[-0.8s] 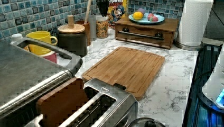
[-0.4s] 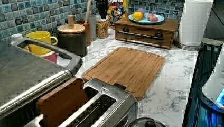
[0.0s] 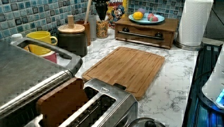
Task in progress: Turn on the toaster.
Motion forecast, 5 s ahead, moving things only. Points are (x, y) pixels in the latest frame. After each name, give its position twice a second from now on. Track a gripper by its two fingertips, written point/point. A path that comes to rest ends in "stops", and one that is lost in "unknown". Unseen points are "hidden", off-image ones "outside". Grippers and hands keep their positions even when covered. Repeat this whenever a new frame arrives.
brown toast slice: (63, 105) (63, 105) (63, 105) (63, 105) (63, 105) (63, 105) (63, 105) (63, 105) (63, 105) (64, 107) (65, 109)
black robot gripper: (102, 20)/(104, 20) (108, 41)/(110, 40) (114, 61)/(117, 60) (116, 66)/(118, 65) (118, 71)/(120, 70) (120, 76)/(121, 75) (117, 76)/(118, 74) (116, 76)/(117, 74) (120, 83)/(121, 82) (121, 92)/(122, 90) (121, 95)/(122, 94)

